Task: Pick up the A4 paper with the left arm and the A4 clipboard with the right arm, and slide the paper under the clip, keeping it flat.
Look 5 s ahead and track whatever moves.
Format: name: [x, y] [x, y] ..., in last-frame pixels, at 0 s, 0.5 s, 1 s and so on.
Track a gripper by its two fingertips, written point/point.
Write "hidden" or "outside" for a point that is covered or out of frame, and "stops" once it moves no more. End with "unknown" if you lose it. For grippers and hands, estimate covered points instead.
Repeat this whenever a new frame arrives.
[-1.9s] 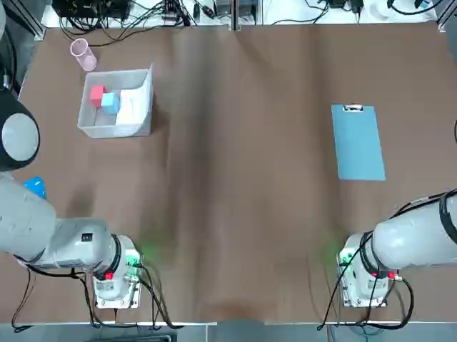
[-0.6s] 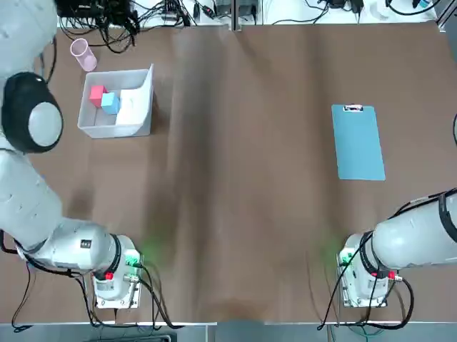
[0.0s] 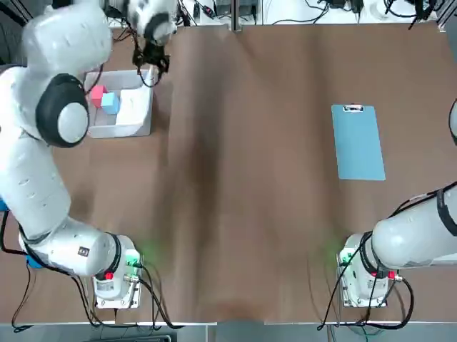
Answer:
white paper sheet: [136, 102] [136, 102] [136, 102] [136, 102] [136, 98] [137, 84] [137, 71] [130, 63] [131, 60] [134, 55] [140, 43]
blue clipboard: [358, 142] [358, 142] [358, 142] [358, 142] [358, 142] [358, 141] [358, 141] [358, 140] [358, 132] [350, 110] [325, 92]
left gripper: [139, 74]/[159, 81] [141, 95]/[157, 103] [139, 95]/[153, 104] [139, 96]/[151, 103] [141, 92]/[144, 94] [135, 65]/[139, 66] [130, 38]/[133, 38] [118, 30]/[122, 30] [117, 31]/[120, 31] [120, 28]/[124, 28] [127, 19]/[131, 19]
right gripper: [409, 29]/[404, 11] [386, 56]/[375, 36] [371, 83]/[365, 62] [361, 101]/[358, 83] [358, 111]/[355, 97] [357, 113]/[355, 102] [356, 114]/[356, 107] [356, 113]/[356, 108] [354, 111]/[353, 106] [344, 88]/[344, 83] [321, 69]/[320, 64]

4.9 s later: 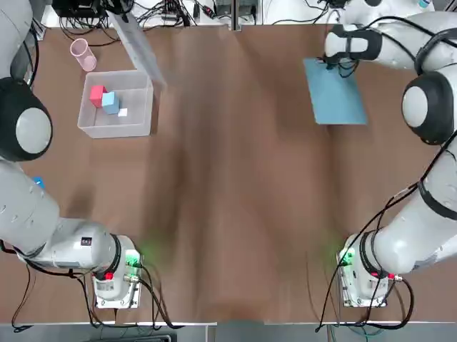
white paper sheet: [138, 46] [148, 30] [149, 30] [150, 30] [151, 30] [152, 31] [144, 34] [144, 33] [144, 31] [154, 33] [185, 52]
blue clipboard: [333, 91] [293, 97] [263, 110] [237, 123] [228, 132] [226, 135] [227, 139] [227, 141] [228, 141] [230, 135] [230, 135]
left gripper: [124, 21]/[128, 21] [140, 10]/[144, 10] [142, 12]/[146, 12] [144, 13]/[148, 13] [145, 13]/[148, 13] [146, 14]/[149, 14] [140, 17]/[143, 17] [139, 16]/[143, 16] [139, 14]/[143, 14] [149, 17]/[153, 17] [181, 38]/[184, 38]
right gripper: [329, 68]/[328, 63] [286, 73]/[286, 68] [259, 84]/[259, 79] [236, 95]/[236, 90] [227, 103]/[227, 98] [225, 106]/[225, 101] [225, 109]/[225, 103] [225, 112]/[224, 102] [226, 112]/[224, 99] [230, 100]/[227, 85] [247, 75]/[241, 59]

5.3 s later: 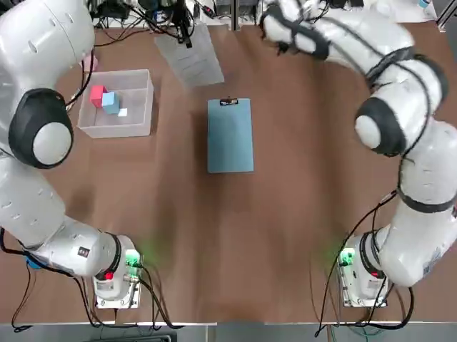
white paper sheet: [191, 56] [220, 71] [225, 86] [220, 93] [227, 108] [229, 115] [231, 119] [229, 118] [229, 118] [228, 121] [227, 134]
left gripper: [188, 47]/[191, 47] [218, 63]/[221, 63] [225, 82]/[228, 82] [222, 91]/[225, 91] [231, 108]/[234, 108] [233, 115]/[236, 115] [236, 123]/[239, 123] [232, 125]/[235, 125] [232, 125]/[235, 125] [232, 119]/[233, 127] [227, 104]/[227, 118]
right gripper: [278, 56]/[266, 37] [314, 26]/[307, 11] [355, 16]/[350, 3] outside outside outside outside outside outside outside outside

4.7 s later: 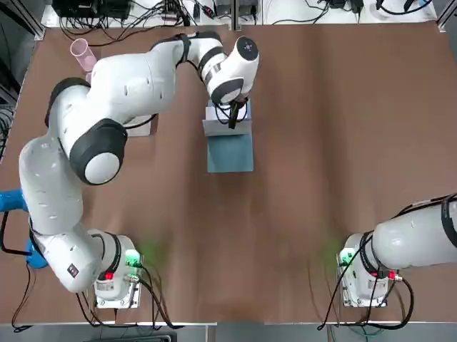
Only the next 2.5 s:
white paper sheet: [227, 123] [227, 141] stops
left gripper: [231, 114]/[232, 128] [225, 97]/[224, 111] [191, 54]/[189, 71] [162, 34]/[159, 51] outside outside

